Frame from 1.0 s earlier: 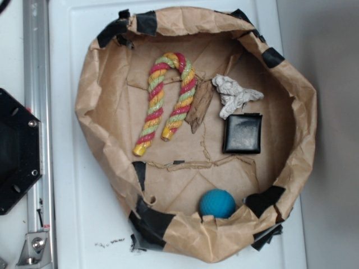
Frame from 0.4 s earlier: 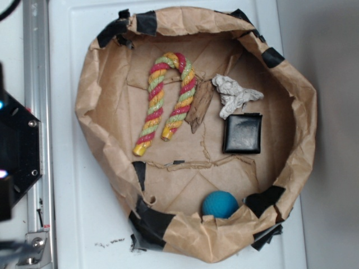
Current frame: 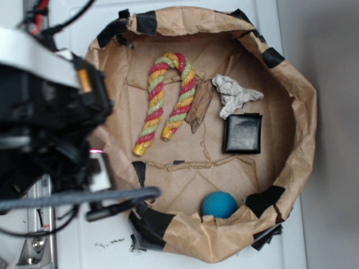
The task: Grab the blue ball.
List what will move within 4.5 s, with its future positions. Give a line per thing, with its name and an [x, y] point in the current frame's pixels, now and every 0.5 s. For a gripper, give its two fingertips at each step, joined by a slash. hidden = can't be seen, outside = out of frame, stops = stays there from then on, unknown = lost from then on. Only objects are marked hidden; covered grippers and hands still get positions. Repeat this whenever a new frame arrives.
blue ball: [219, 207] [219, 207] [219, 207] hidden hidden hidden [227, 173] [228, 173] [236, 179] [209, 165]
black robot gripper: [96, 109]/[99, 156] [165, 153]/[198, 192] [199, 149]/[242, 178] [190, 202]/[228, 224] [191, 214]/[221, 229] [189, 188]/[220, 202] [187, 161]/[219, 176] [203, 158]/[242, 181] [220, 164]/[251, 185] [206, 150]/[225, 176]

